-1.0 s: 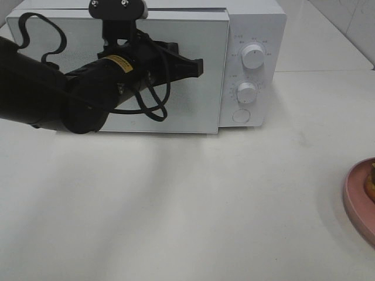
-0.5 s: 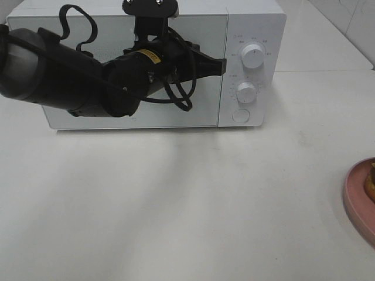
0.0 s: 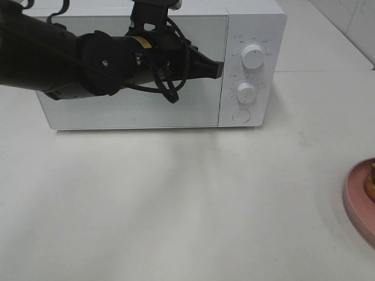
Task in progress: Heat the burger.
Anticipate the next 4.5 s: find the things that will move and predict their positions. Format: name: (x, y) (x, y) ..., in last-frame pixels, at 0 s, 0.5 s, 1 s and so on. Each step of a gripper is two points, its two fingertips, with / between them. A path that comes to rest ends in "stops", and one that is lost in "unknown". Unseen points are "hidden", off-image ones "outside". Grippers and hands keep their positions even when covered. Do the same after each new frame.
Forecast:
black robot gripper: (220, 71)/(221, 66) (214, 132)/(219, 125) (133, 150)/(139, 143) (69, 163)/(76, 156) outside outside outside outside outside outside

